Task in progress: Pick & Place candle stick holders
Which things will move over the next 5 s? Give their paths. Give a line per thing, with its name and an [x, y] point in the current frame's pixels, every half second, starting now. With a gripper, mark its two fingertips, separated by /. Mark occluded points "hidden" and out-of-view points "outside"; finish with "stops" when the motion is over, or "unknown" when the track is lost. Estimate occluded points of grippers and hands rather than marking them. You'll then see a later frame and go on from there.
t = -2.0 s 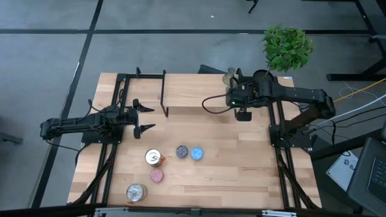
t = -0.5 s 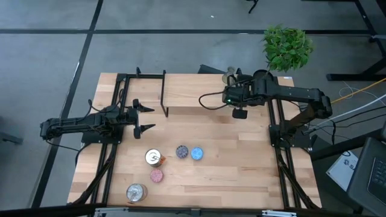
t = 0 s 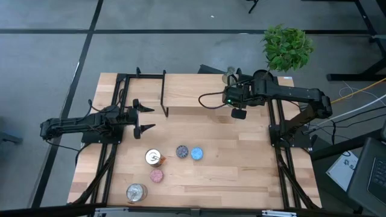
robot's right gripper: [236, 99]/[237, 93] [232, 97]/[233, 91] [227, 119]/[228, 113] [215, 143]/[215, 137] [204, 153]/[203, 147] [190, 162]/[190, 156] [189, 163]/[188, 157] [191, 165]/[191, 154] [192, 164]/[193, 149] [192, 160]/[194, 146] [196, 160]/[197, 146]

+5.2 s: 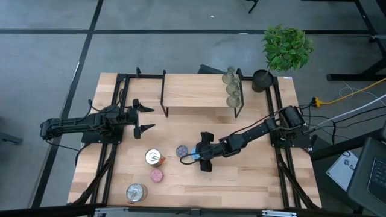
light blue round tin: [197, 154] [195, 154] [195, 140] [196, 122] [199, 107] [200, 102] stops
robot's right gripper: [196, 159]/[197, 147] [195, 159]/[196, 149] [192, 150]/[195, 139] [190, 128]/[197, 119] [195, 108]/[203, 102] [197, 104]/[206, 98] [196, 104]/[207, 97] [192, 105]/[203, 96] [192, 123]/[198, 115] [194, 150]/[194, 148] [193, 150]/[193, 148]

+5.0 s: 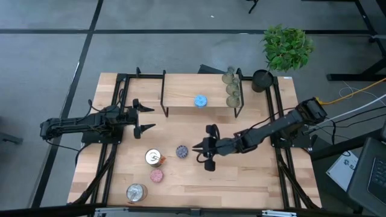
robot's right gripper: [193, 149]/[193, 147] [193, 143]/[193, 141] [195, 155]/[195, 153] [192, 165]/[192, 159] [188, 162]/[189, 152] [184, 165]/[185, 152] [185, 167]/[186, 154] [185, 162]/[187, 149] [185, 156]/[188, 143] [184, 155]/[187, 140] [181, 158]/[183, 143]

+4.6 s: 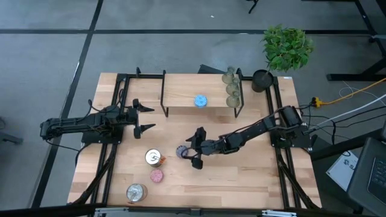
light blue round tin: [201, 101] [201, 101] [201, 101] [201, 101] [201, 101] [201, 101] [201, 101] [201, 101] [201, 97] [201, 93] [201, 91]
dark blue patterned tin: [182, 152] [182, 152] [182, 152] [178, 152] [171, 151] [183, 138] [196, 122] [198, 115] [200, 109] [201, 104] [202, 102]
robot's right gripper: [184, 156]/[187, 141] [180, 160]/[182, 145] [180, 158]/[182, 147] [178, 157]/[180, 147] [168, 155]/[172, 145] [178, 139]/[187, 131] [191, 123]/[202, 119] [194, 114]/[205, 110] [194, 109]/[205, 107] [196, 103]/[207, 101] [197, 100]/[210, 98]

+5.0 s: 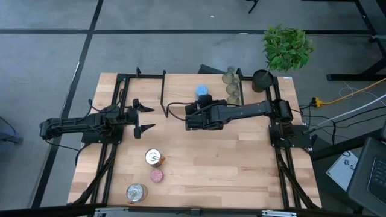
robot's right gripper: [197, 100]/[209, 98] [198, 98]/[210, 97] [198, 99]/[210, 98] [197, 98]/[212, 96] [193, 111]/[209, 106] [190, 155]/[203, 144] [183, 174]/[195, 162] [167, 188]/[171, 171] [166, 181]/[170, 165] [165, 183]/[169, 167] [175, 186]/[177, 169]

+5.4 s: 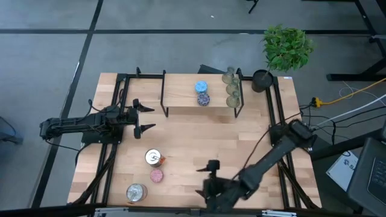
robot's left gripper: [155, 111]/[156, 124] [155, 111]/[156, 124] [155, 111]/[156, 124] [155, 111]/[156, 124] [154, 108]/[156, 122] [154, 108]/[156, 122] [155, 109]/[156, 122] [156, 116]/[156, 125] [156, 118]/[156, 125] [155, 112]/[156, 120] [157, 119]/[155, 130]
robot's right gripper: [194, 186]/[196, 168] [213, 174]/[205, 157] [226, 146]/[218, 131] [234, 137]/[229, 121] [233, 127]/[232, 111] [234, 137]/[232, 120] [237, 143]/[234, 127] [243, 142]/[239, 126] stops

